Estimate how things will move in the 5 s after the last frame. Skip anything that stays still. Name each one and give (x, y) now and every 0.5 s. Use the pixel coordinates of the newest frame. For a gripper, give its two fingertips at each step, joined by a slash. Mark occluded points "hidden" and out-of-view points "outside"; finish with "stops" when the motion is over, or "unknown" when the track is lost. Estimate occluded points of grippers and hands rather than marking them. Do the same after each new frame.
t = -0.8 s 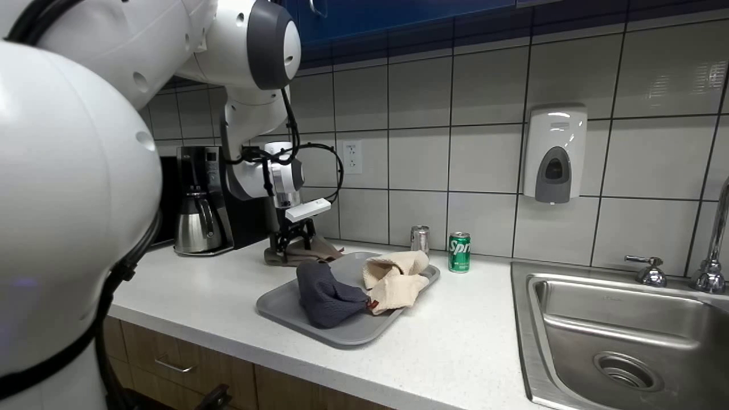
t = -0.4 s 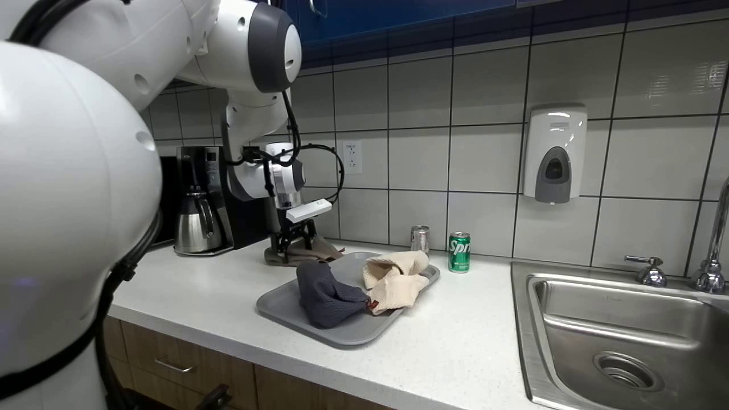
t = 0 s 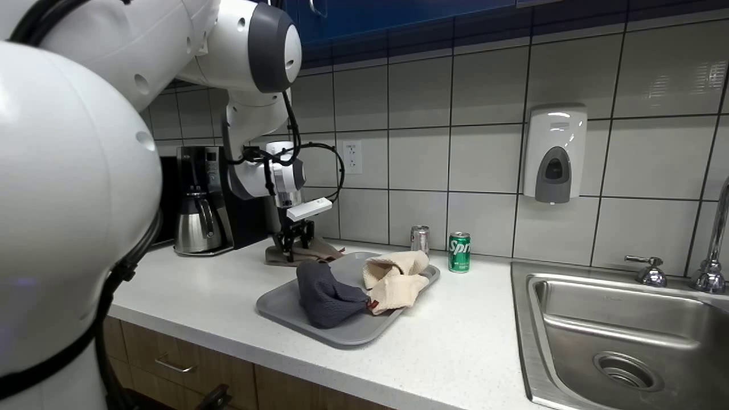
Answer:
brown cloth: (302, 252) (304, 252) (307, 250) (306, 247) (300, 244) (305, 242) (317, 241) (328, 240) (337, 238) (343, 246) (348, 253)
gripper: (306, 253)/(292, 261) (301, 257)/(298, 259) (303, 256)/(301, 256) (306, 244)/(304, 245) (297, 236)/(295, 237) (297, 234)/(295, 235) (314, 228)/(312, 229) (328, 224)/(325, 225) (336, 221)/(334, 222) (337, 228)/(335, 229) (346, 237)/(344, 237)

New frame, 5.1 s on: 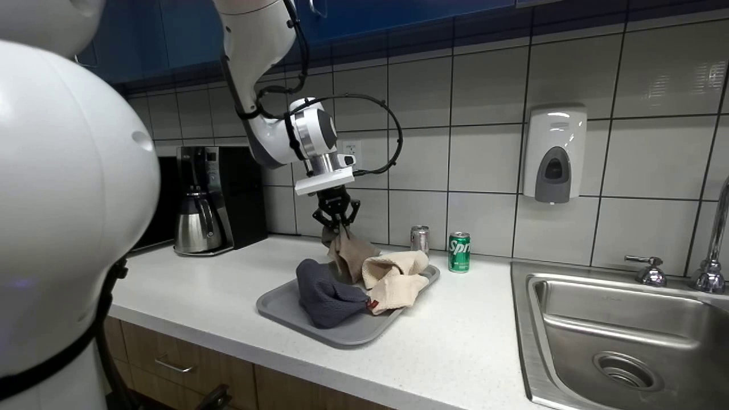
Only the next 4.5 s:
gripper: (347, 239)/(345, 240) (352, 249)/(349, 250) (356, 259)/(347, 260) (363, 254)/(337, 258) (360, 247)/(328, 251) (347, 242)/(315, 247) (343, 234)/(311, 240) (348, 236)/(313, 242) stops

